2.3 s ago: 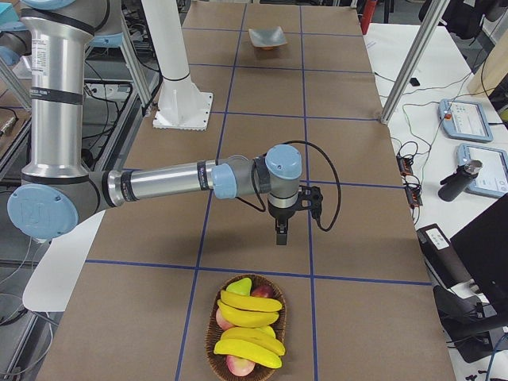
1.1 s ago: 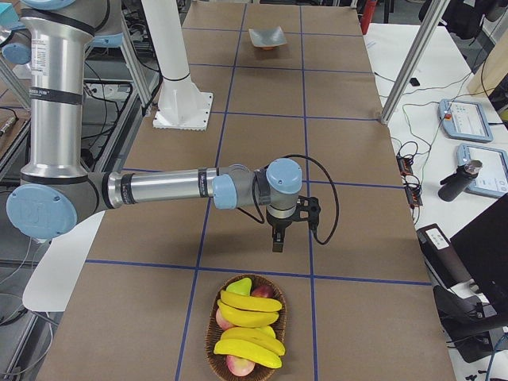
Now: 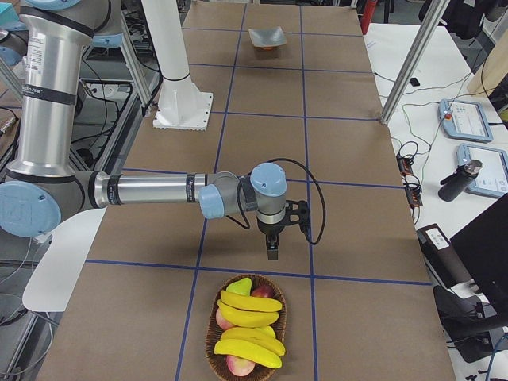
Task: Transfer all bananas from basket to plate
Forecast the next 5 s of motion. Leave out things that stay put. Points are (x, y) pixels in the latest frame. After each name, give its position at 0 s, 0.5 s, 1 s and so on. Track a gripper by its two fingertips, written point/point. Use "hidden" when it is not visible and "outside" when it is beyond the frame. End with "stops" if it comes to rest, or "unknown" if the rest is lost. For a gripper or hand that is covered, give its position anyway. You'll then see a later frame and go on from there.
yellow banana: (251, 302) (251, 302) (251, 302) (251, 302) (251, 302) (251, 302) (250, 302) (249, 302) (249, 303) (253, 295) (263, 280)
robot's right gripper: (272, 231)/(274, 256) (272, 232)/(274, 257) (273, 257)/(276, 281) (275, 269)/(281, 291) (268, 278)/(276, 299) (265, 285)/(273, 304) (262, 289)/(270, 309) (261, 293)/(268, 310) (263, 299)/(268, 309) (271, 294)/(277, 305) (280, 276)/(286, 287)

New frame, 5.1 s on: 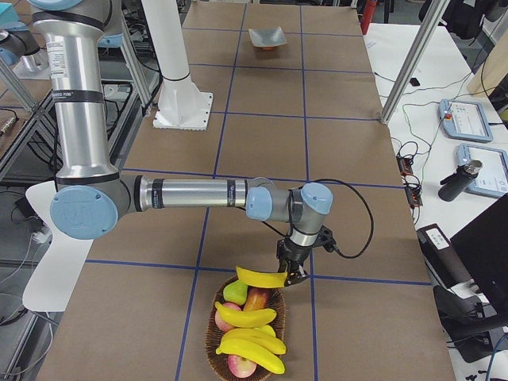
yellow banana: (264, 279) (284, 232) (304, 185) (312, 146) (306, 117) (298, 96) (289, 82) (280, 68) (274, 58) (272, 54) (271, 52)
robot's left gripper: outside outside/(290, 3) (300, 11)/(300, 16) (301, 26)/(303, 30) (300, 33)/(301, 35) (291, 41)/(293, 42) (284, 48)/(282, 46) (277, 53)/(273, 49) (275, 56)/(269, 51) (272, 58)/(265, 52) (270, 59)/(264, 53)
robot's right gripper: (281, 273)/(287, 283) (301, 233)/(304, 244) (319, 184)/(321, 193) (323, 142)/(323, 150) (312, 111)/(312, 120) (301, 88)/(302, 97) (291, 68)/(293, 77) (286, 60)/(288, 69) (284, 53)/(286, 62) (282, 51)/(285, 60) (281, 49)/(283, 58)

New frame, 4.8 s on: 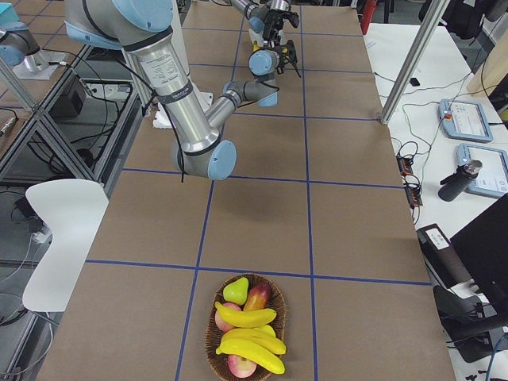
yellow banana: (271, 52) (271, 52) (271, 52) (271, 51) (273, 51) (278, 38) (275, 30) (273, 29) stops
robot's left gripper: (271, 58)/(264, 52) (269, 59)/(263, 53) (268, 60)/(263, 56) (266, 59)/(263, 57) (266, 58)/(266, 56) (274, 43)/(275, 42) (270, 34)/(272, 34) (269, 34)/(271, 36) (267, 34)/(268, 36) stops
robot's right gripper: (281, 50)/(284, 59) (280, 48)/(283, 58) (280, 48)/(283, 57) (281, 46)/(284, 57) (277, 54)/(283, 74) (284, 88)/(288, 108) (287, 112)/(290, 132) (293, 122)/(294, 142) stops

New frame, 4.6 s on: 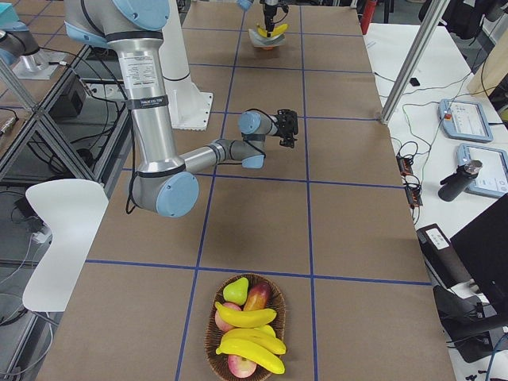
robot's left gripper: (266, 35)/(268, 38) (266, 36)/(268, 39) (265, 38)/(266, 41) (264, 37)/(266, 42) (264, 35)/(266, 41) (267, 30)/(269, 35) (271, 25)/(272, 29) (273, 25)/(275, 29) stops
robot's right gripper: (294, 119)/(296, 139) (294, 119)/(296, 138) (294, 118)/(296, 138) (295, 117)/(296, 137) (297, 116)/(298, 136) (310, 126)/(310, 147) (318, 171)/(319, 193) (316, 224)/(317, 251) (294, 274)/(293, 306) (272, 305)/(266, 340) (252, 323)/(245, 358)

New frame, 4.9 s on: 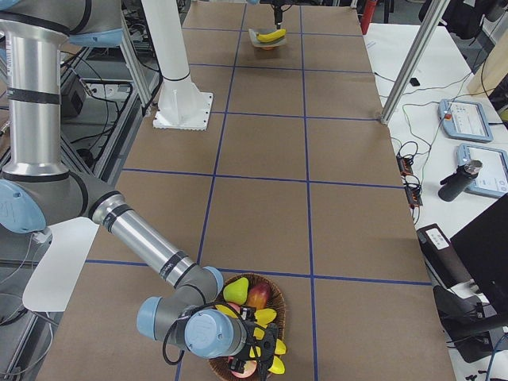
long yellow banana: (252, 354) (252, 354) (252, 354) (252, 355) (252, 356) (256, 354) (268, 347) (286, 320) (313, 269) (340, 219) (350, 173)
robot's left gripper: (276, 26)/(278, 31) (277, 27)/(279, 32) (278, 28)/(280, 32) (278, 28)/(280, 32) (278, 27)/(280, 32) (278, 27)/(280, 32) (278, 27)/(280, 31) (278, 27)/(280, 32) (285, 31)/(287, 35) (292, 34)/(294, 38) (298, 35)/(300, 39)
robot's right gripper: (254, 321)/(247, 356) (247, 329)/(240, 364) (247, 333)/(240, 367) (246, 334)/(240, 365) (245, 335)/(239, 363) (247, 339)/(244, 355) (258, 334)/(255, 350) (272, 319)/(270, 336) (309, 272)/(307, 287) (341, 205)/(341, 218) (346, 158)/(345, 168)

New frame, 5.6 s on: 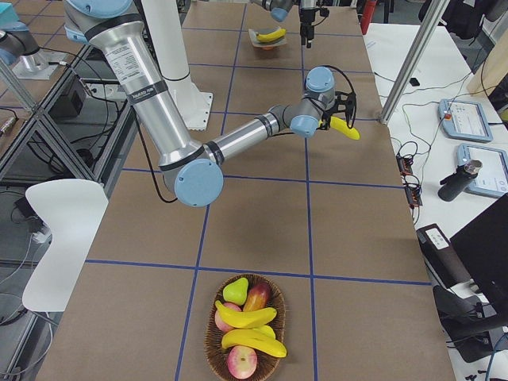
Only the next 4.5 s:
long yellow banana: (337, 125) (324, 109) (311, 93) (300, 79) (295, 71) (295, 66) (294, 65) (291, 66) (288, 61) (286, 52)
robot's left gripper: (303, 46)/(308, 49) (301, 55)/(307, 55) (300, 59)/(308, 57) (295, 62)/(304, 59) (293, 64)/(303, 61) (290, 68)/(299, 64) (291, 70)/(297, 68) (290, 73)/(294, 71) (288, 68)/(292, 67) (285, 55)/(288, 54)
robot's right gripper: (330, 118)/(328, 127) (316, 97)/(314, 107) (302, 80)/(300, 90) (290, 70)/(289, 80) (285, 63)/(285, 73) (285, 59)/(285, 69) (286, 58)/(286, 68) (284, 55)/(285, 73) (287, 67)/(287, 88) (298, 94)/(298, 116)

